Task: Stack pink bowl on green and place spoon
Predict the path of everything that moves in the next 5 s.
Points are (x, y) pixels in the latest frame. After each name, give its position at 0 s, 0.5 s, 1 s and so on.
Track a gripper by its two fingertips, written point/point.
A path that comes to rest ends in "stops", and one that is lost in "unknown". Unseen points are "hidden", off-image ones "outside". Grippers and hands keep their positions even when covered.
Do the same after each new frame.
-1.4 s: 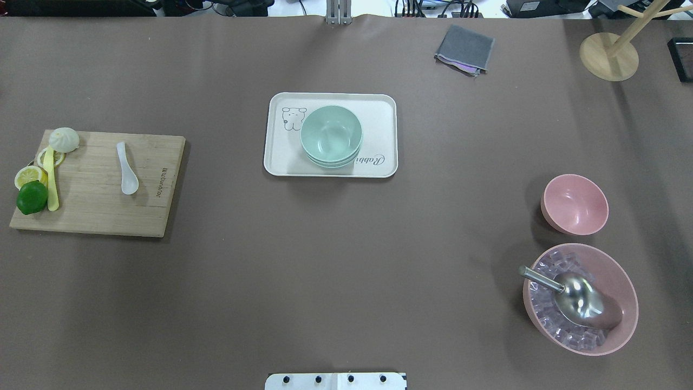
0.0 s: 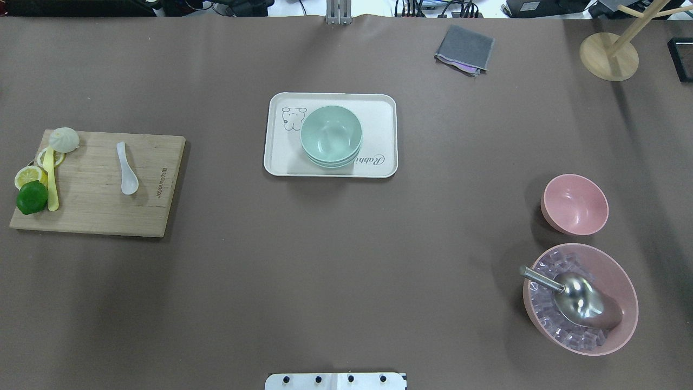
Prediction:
small pink bowl: (575, 205) (575, 205) (575, 205) (575, 205) (573, 205) (553, 188) (500, 156) (419, 126) (333, 134) (321, 130) (324, 130)
white ceramic spoon: (128, 170) (128, 170) (128, 170) (128, 170) (128, 170) (128, 170) (128, 170) (128, 170) (129, 171) (132, 172) (177, 155)
robot's left gripper: outside outside outside outside outside (19, 162)/(58, 151) (88, 160)/(118, 151) (115, 169)/(138, 162) (124, 171)/(135, 168) (130, 169)/(138, 166) (146, 161)/(154, 158)
robot's right gripper: outside (683, 164)/outside (615, 178)/(649, 179) (587, 192)/(620, 193) (587, 204)/(604, 204) (585, 199)/(586, 199) (514, 149)/(516, 150) (407, 146)/(408, 146) (359, 150)/(360, 151) (351, 146)/(353, 147) (348, 139)/(350, 140)

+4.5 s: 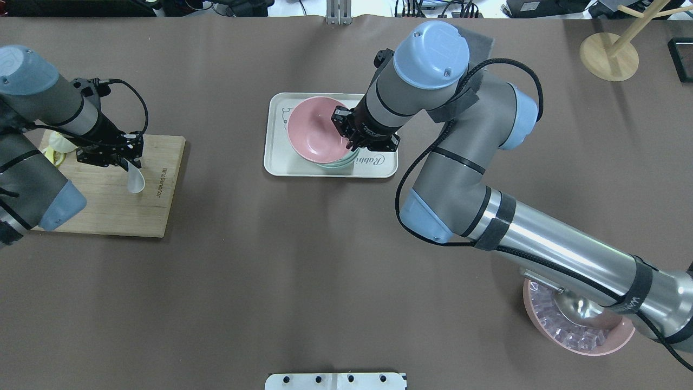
white ceramic spoon: (132, 172) (181, 154) (230, 135) (285, 116) (326, 109) (338, 117) (338, 121) stops
robot's left gripper: (130, 168)/(138, 166) (149, 160)/(157, 157) (230, 131)/(237, 126) (294, 105)/(301, 99) (303, 110)/(318, 98) (210, 133)/(244, 108) (25, 146)/(65, 140) outside outside outside outside
robot's right gripper: (350, 145)/(352, 146) (348, 139)/(350, 140) (359, 129)/(386, 141) (431, 104)/(470, 121) (473, 102)/(511, 118) (515, 96)/(553, 111) (651, 101)/(690, 105) outside outside outside outside

